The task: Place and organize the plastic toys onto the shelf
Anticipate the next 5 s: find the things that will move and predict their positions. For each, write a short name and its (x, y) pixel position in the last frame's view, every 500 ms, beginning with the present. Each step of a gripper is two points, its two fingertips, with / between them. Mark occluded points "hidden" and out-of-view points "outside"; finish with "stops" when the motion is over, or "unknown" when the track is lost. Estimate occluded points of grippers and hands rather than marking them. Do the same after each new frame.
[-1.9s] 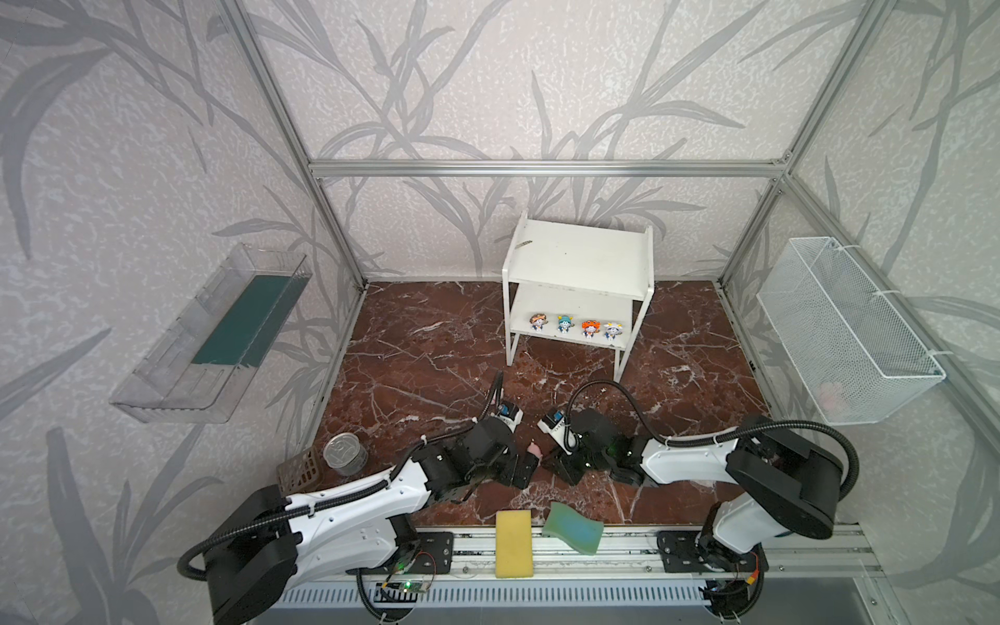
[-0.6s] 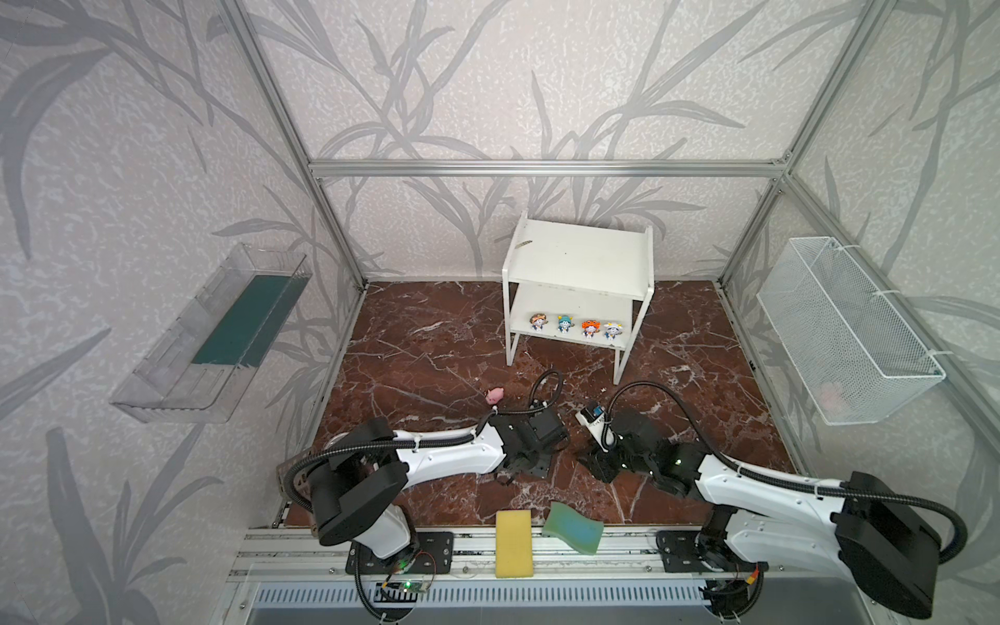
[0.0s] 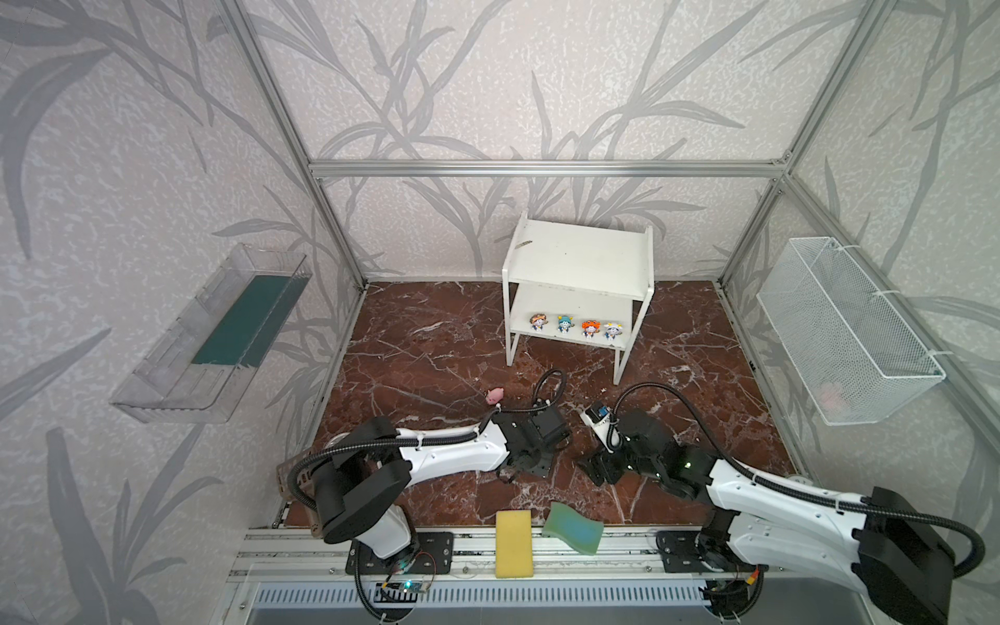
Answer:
left gripper: (553, 463)/(544, 455) (553, 458)/(544, 450) (545, 434)/(536, 427) (555, 378)/(545, 370) (605, 297)/(594, 291) (619, 289)/(608, 282) (633, 281)/(622, 274) (640, 278)/(629, 270) stops
right gripper: (573, 463)/(586, 452) (577, 459)/(589, 448) (578, 458)/(591, 447) (581, 455)/(594, 444) (605, 438)/(617, 428) (616, 430)/(630, 422) (628, 422)/(642, 415) stops

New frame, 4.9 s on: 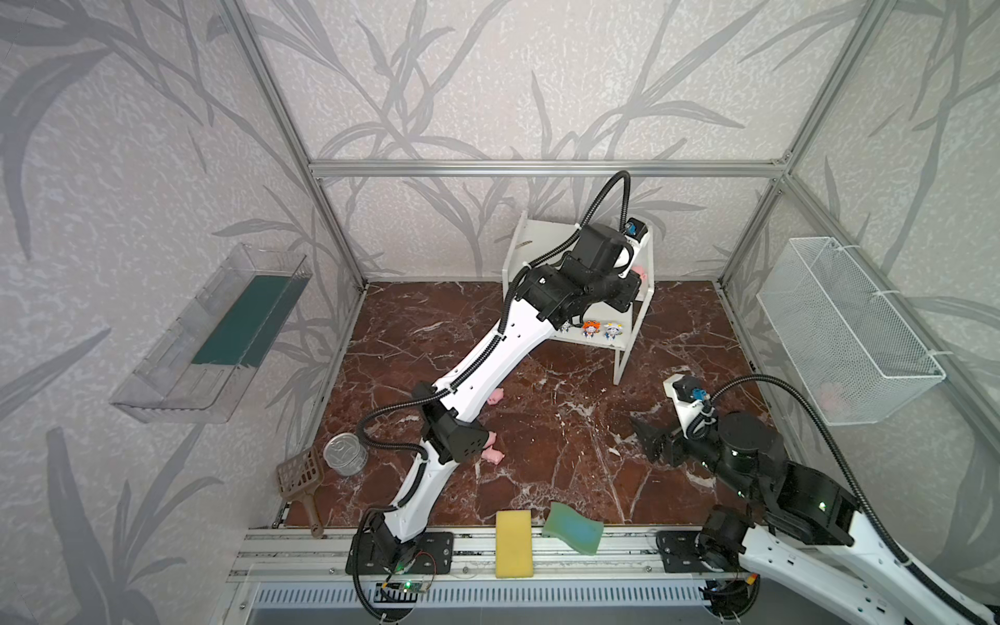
left gripper: (642, 278)/(631, 270) (644, 280)/(630, 270) (642, 278)/(628, 270) (644, 277)/(628, 269) (643, 274)/(625, 266) (638, 272)/(621, 265) (629, 279)/(612, 272) (605, 292)/(586, 286) (525, 373)/(508, 369) (487, 400)/(471, 396) (465, 416)/(450, 413)
right gripper: (630, 420)/(644, 414) (630, 420)/(644, 414) (630, 420)/(644, 414) (630, 420)/(644, 414) (630, 420)/(644, 414) (629, 421)/(643, 414) (627, 422)/(641, 415) (620, 425)/(634, 417) (586, 448)/(598, 439) (529, 464)/(539, 450) (494, 472)/(502, 455)

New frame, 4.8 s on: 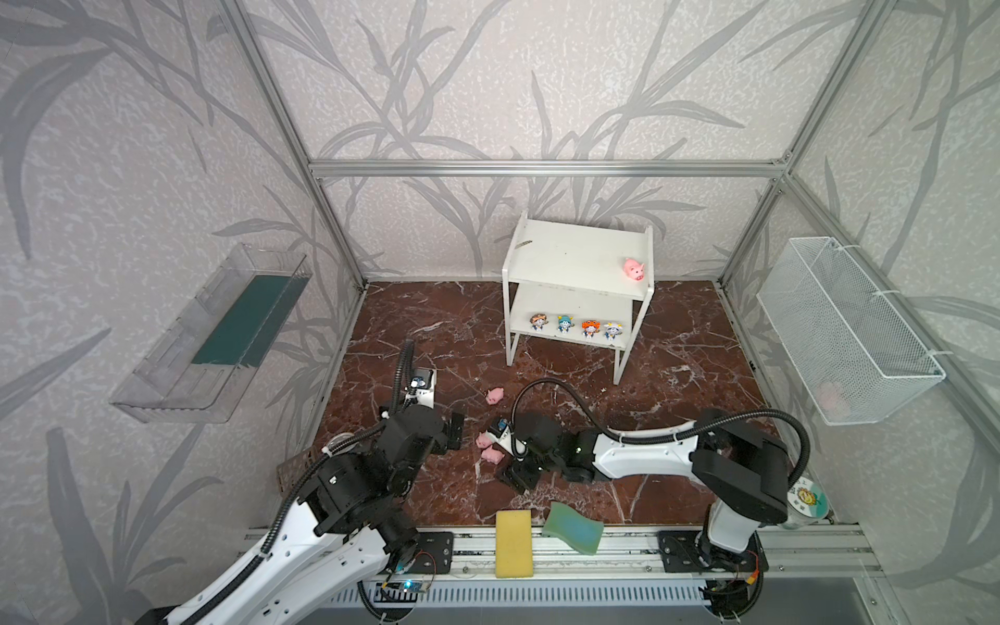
pink toy pig: (492, 456) (491, 457) (489, 458) (490, 455) (491, 452) (519, 439) hidden hidden (539, 440) (538, 431) (532, 423)
left gripper: (464, 416)/(448, 413) (467, 416)/(451, 413) (470, 416)/(454, 413) (472, 416)/(456, 413) (472, 414)/(456, 411) (472, 414)/(456, 411) (473, 414)/(458, 411) (477, 413)/(461, 409) (498, 416)/(482, 413) (517, 427)/(501, 423) (532, 433)/(517, 424)
right gripper: (495, 473)/(503, 456) (493, 471)/(501, 453) (491, 468)/(499, 451) (492, 465)/(498, 450) (492, 461)/(498, 448) (517, 447)/(523, 434) (537, 455)/(542, 443) (550, 477)/(555, 466) (544, 450)/(548, 437) (544, 440)/(548, 428) (542, 431)/(551, 419)

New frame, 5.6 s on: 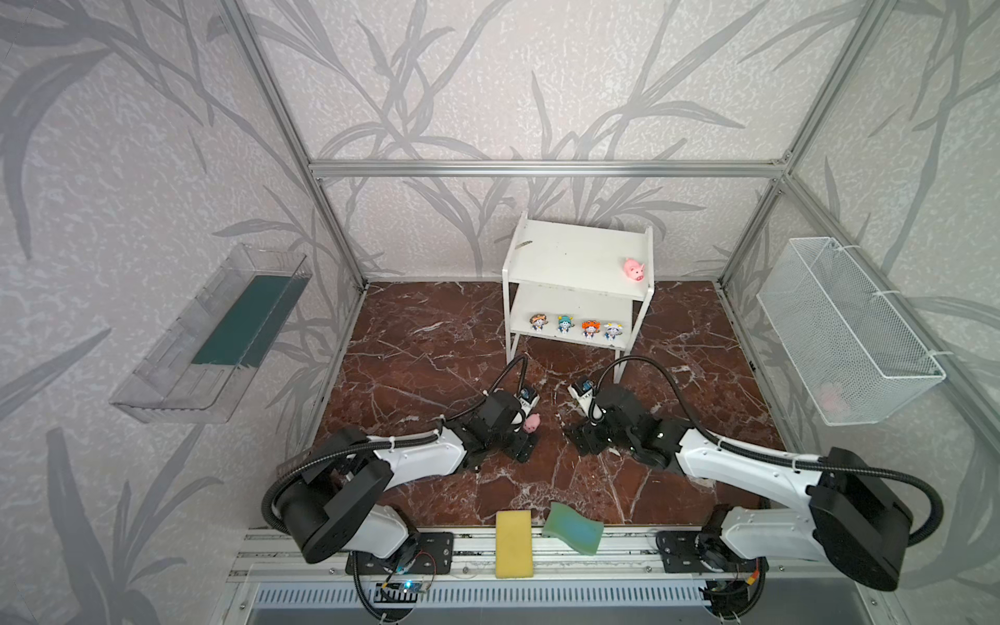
left gripper: (537, 436)/(523, 423) (543, 426)/(530, 418) (542, 424)/(531, 416) (541, 422)/(530, 414) (544, 390)/(533, 384) (568, 315)/(557, 309) (603, 276)/(592, 270) (615, 272)/(604, 267) (622, 269)/(610, 265) stops
right gripper: (562, 434)/(573, 423) (569, 440)/(582, 430) (573, 446)/(585, 437) (582, 450)/(594, 439) (591, 442)/(604, 433) (618, 429)/(632, 422) (642, 421)/(656, 415) (649, 426)/(663, 420) stops

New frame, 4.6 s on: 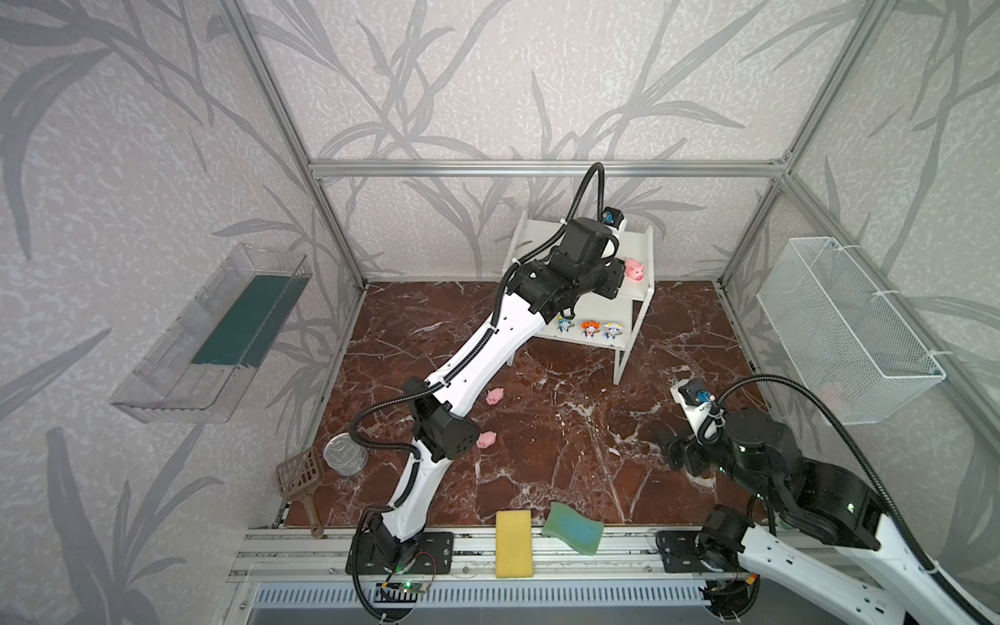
left gripper: (625, 266)/(609, 261) (628, 264)/(609, 259) (616, 262)/(598, 258) (603, 261)/(586, 256) (609, 263)/(592, 259) (613, 269)/(595, 264) (594, 285)/(577, 280) (535, 334)/(518, 329) (503, 414)/(488, 411) (508, 438)/(493, 432) (514, 441)/(499, 435)
right gripper: (652, 431)/(666, 425) (652, 431)/(666, 425) (652, 431)/(666, 425) (652, 431)/(666, 425) (651, 432)/(665, 426) (649, 431)/(663, 424) (638, 429)/(652, 423) (601, 436)/(617, 430) (559, 456)/(575, 447) stops

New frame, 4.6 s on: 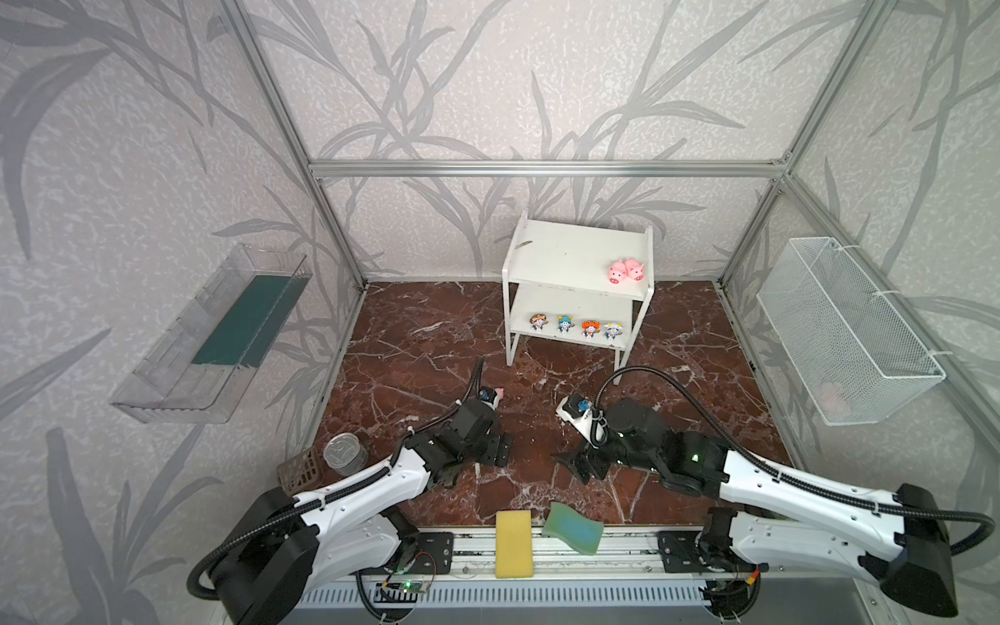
left gripper: (509, 442)/(494, 436) (515, 441)/(500, 435) (521, 440)/(506, 434) (514, 442)/(501, 433) (503, 450)/(493, 438) (517, 452)/(505, 440) (531, 442)/(518, 432) (529, 435)/(515, 427) (527, 446)/(513, 437) stops

